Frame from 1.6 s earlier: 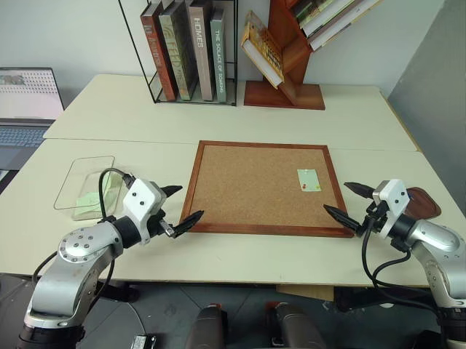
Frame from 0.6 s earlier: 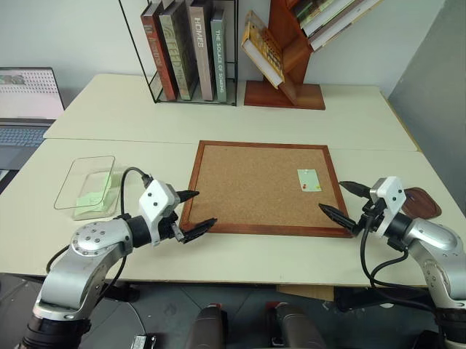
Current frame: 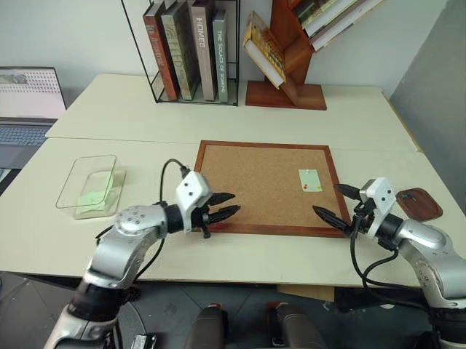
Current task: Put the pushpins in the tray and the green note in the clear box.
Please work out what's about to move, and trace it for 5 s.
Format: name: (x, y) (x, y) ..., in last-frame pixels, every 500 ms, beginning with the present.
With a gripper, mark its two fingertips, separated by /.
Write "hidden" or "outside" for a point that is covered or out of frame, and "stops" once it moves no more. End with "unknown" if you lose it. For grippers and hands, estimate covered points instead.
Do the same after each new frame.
white pushpin: (306, 172) hidden hidden hidden hidden hidden hidden hidden hidden hidden (423, 209)
left gripper: (235, 196)/(241, 207) (245, 197)/(249, 205) (255, 198)/(256, 203) (261, 199)/(261, 201) (262, 199)/(262, 201) (263, 199)/(263, 201) stops
right gripper: (333, 185)/(312, 206) (323, 179)/(307, 193) (312, 173)/(302, 181) (308, 168)/(302, 171) (318, 163)/(314, 165) (329, 158)/(326, 160) (363, 168)/(361, 170) (407, 196)/(405, 198) (394, 195)/(387, 199) (359, 183)/(344, 190) (331, 178)/(315, 185)

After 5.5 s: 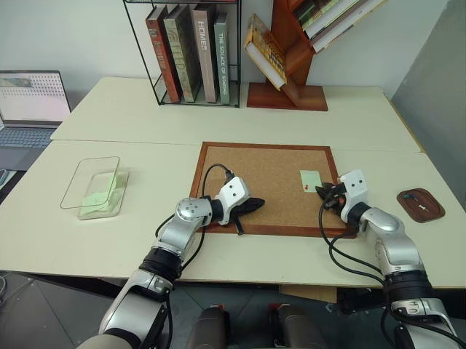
green note: (309, 180) (309, 180) (310, 181) (311, 182) (312, 182) (312, 182) (312, 182) (312, 182) (310, 181) (307, 167) (305, 165)
left gripper: (265, 201)/(265, 203) (264, 201)/(264, 203) (264, 201)/(264, 203) (264, 201)/(264, 203) (265, 201)/(265, 203) (265, 201)/(265, 203) (265, 201)/(265, 203) (266, 201)/(266, 203) (265, 201)/(265, 203) (267, 201)/(267, 203) (267, 181)/(272, 185)
right gripper: (323, 182)/(315, 187) (320, 183)/(317, 185) (355, 184)/(352, 186) (401, 195)/(398, 198) (390, 192)/(384, 198) (358, 185)/(347, 193) (325, 178)/(310, 188) (308, 182)/(299, 189) (305, 184)/(303, 186) (301, 169)/(299, 172) (299, 169)/(297, 172)

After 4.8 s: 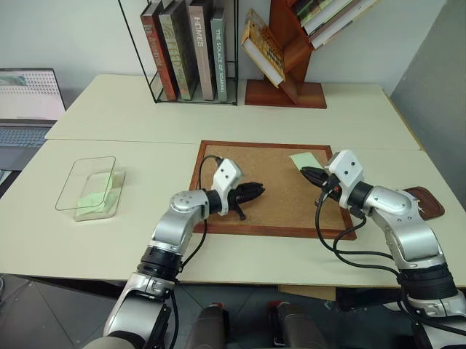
green note: (308, 164) (300, 165) (293, 167) (290, 164) (288, 162) (288, 166) (285, 171) (285, 176) (286, 179) (282, 176) (165, 161)
left gripper: (263, 185)/(265, 190) (272, 177)/(283, 178) (283, 155)/(290, 154) (286, 157)/(291, 157) (288, 159)/(291, 159) (287, 163)/(289, 164) (284, 167)/(286, 169) (284, 173)/(286, 174) (286, 176)/(287, 177) (282, 173)/(283, 174) (164, 159)/(167, 160)
right gripper: (301, 168)/(300, 170) (294, 171)/(292, 174) (287, 174)/(285, 177) (284, 173)/(282, 175) (282, 172)/(281, 174) (286, 165)/(284, 168) (348, 172)/(346, 174) (396, 185)/(393, 188) (405, 189)/(400, 193) (411, 170)/(399, 171) (334, 152)/(322, 162)

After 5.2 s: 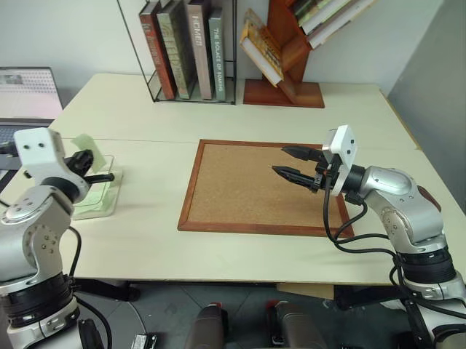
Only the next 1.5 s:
green note: (89, 153) (63, 182) (79, 184) (95, 181)
left gripper: (88, 151)/(91, 152) (62, 177)/(65, 178) (77, 173)/(81, 173) (84, 157)/(90, 154)
right gripper: (282, 148)/(272, 167) (262, 156)/(255, 176) stops

